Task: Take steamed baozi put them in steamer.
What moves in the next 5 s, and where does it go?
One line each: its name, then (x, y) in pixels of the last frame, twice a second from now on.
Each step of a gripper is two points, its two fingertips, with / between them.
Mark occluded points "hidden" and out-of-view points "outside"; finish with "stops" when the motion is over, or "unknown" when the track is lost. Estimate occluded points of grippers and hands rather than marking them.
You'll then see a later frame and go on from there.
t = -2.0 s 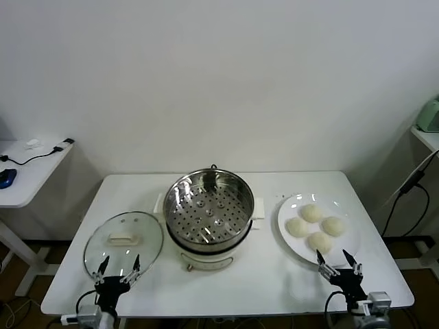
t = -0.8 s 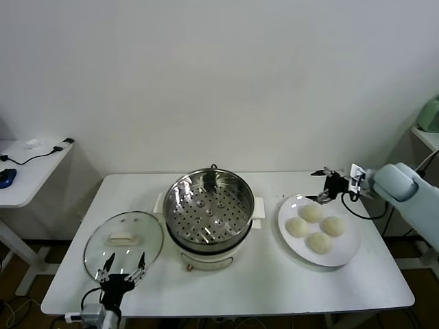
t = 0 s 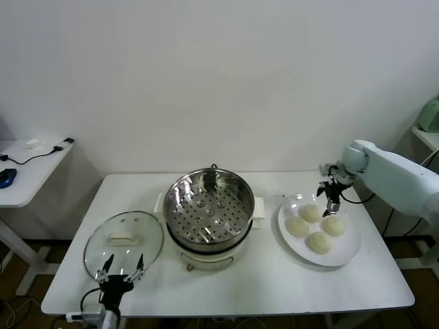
white baozi: (311, 213) (310, 213) (310, 212) (302, 191) (237, 168) (218, 187) (211, 191) stops
robot's right gripper: (320, 198)/(325, 218) (313, 203)/(318, 223) (313, 207)/(316, 221) (293, 172)/(299, 187) (226, 170)/(241, 183) (211, 185)/(229, 190) (204, 189)/(224, 193) (206, 178)/(230, 185) (268, 161)/(287, 179) (304, 196)/(313, 219) (301, 212)/(306, 234)

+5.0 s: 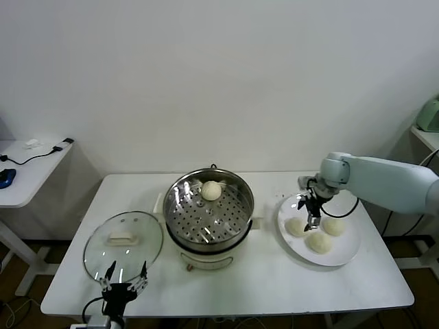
white baozi: (297, 227) (296, 226) (288, 206) (253, 183) (194, 194) (188, 209) stops
robot's left gripper: (114, 261)/(144, 261) (115, 261)/(145, 261) (114, 261)/(144, 261) (117, 256)/(147, 256) (119, 256)/(149, 256) (121, 256)/(150, 257) (118, 255)/(148, 255) (116, 253)/(146, 253) (115, 255)/(145, 255) stops
robot's right gripper: (301, 212)/(306, 234) (299, 219)/(302, 236) (296, 197)/(299, 213) (237, 166)/(239, 184) (196, 189)/(197, 208) (191, 200)/(192, 220) (198, 185)/(202, 209) (283, 183)/(291, 207) (320, 217)/(329, 242) (322, 229)/(329, 253) (319, 235)/(324, 254)

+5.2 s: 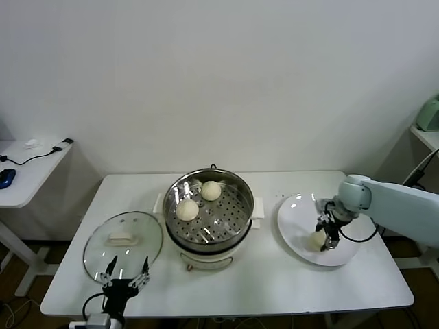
white baozi: (318, 241) (275, 217) (232, 193) (212, 220) (206, 231) stops
white baozi: hidden hidden (333, 225) (333, 225) (333, 225) (333, 225) (333, 225) (333, 225) (333, 225) (332, 224) (313, 192)
robot's right gripper: (318, 232)/(324, 250) (292, 175)/(301, 193) (220, 181)/(240, 194) (202, 223)/(224, 229) (194, 232)/(221, 237) (220, 195)/(247, 207) (310, 175)/(327, 197) (338, 205)/(350, 228) (336, 215)/(345, 236) (334, 218)/(340, 234) (317, 186)/(322, 203)

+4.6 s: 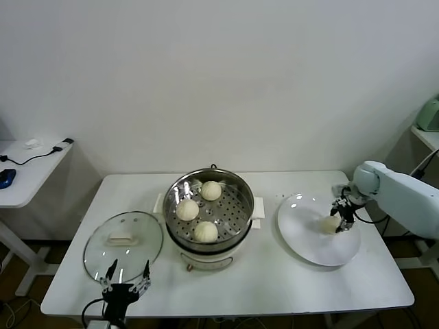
white baozi: (331, 224) (309, 184) (271, 193) (233, 201) (231, 208) stops
robot's left gripper: (116, 260)/(147, 260) (117, 254)/(147, 255) (119, 251)/(150, 252) (119, 250)/(149, 251) (119, 251)/(149, 252) (118, 251)/(148, 251) (112, 241)/(142, 240) (109, 238)/(140, 237) (100, 232)/(131, 232) (89, 232)/(121, 234) (85, 231)/(108, 241)
robot's right gripper: (334, 217)/(339, 233) (307, 175)/(311, 192) (248, 170)/(252, 188) (237, 194)/(240, 212) (234, 199)/(237, 218) (231, 182)/(234, 206) (248, 121)/(238, 143) (308, 131)/(287, 146) (346, 188)/(321, 194) (346, 230)/(320, 230) (340, 235)/(314, 234)

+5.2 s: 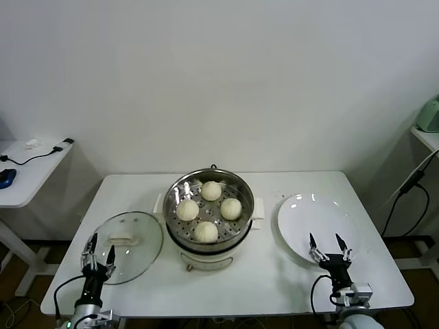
glass lid with white handle: (123, 247) (123, 247) (123, 247) (122, 247) (116, 243) (111, 216) (145, 199) (193, 199) (213, 202) (210, 205) (209, 206)
robot's left gripper: (94, 233)/(111, 245) (103, 229)/(114, 242) (106, 223)/(114, 236) (110, 227)/(114, 233) (106, 227)/(107, 228) (84, 194)/(85, 196) (126, 176)/(127, 178) (178, 176)/(179, 178) (201, 180)/(202, 182) (199, 182)/(200, 184) (197, 184)/(197, 186)
robot's right gripper: (339, 235)/(313, 234) (340, 234)/(313, 233) (338, 234)/(311, 233) (336, 232)/(309, 231) (335, 228)/(308, 227) (338, 222)/(310, 222) (336, 218)/(308, 219) (337, 223)/(309, 224) (340, 226)/(312, 226) (343, 227)/(315, 226) (345, 229)/(316, 229)

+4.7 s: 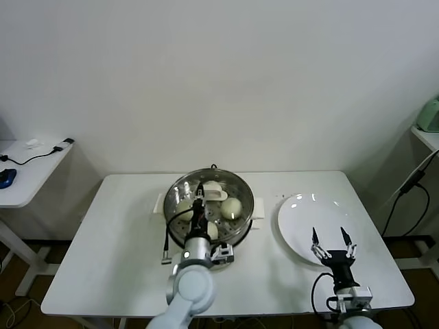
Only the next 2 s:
robot's left gripper: (198, 183)/(198, 185) (197, 185)/(198, 189) (200, 179)/(209, 196) (141, 171)/(172, 182) (102, 210)/(132, 211)
robot's right gripper: (344, 228)/(316, 228) (344, 228)/(315, 228) (338, 225)/(310, 226) (337, 225)/(308, 225) (334, 227)/(307, 226)

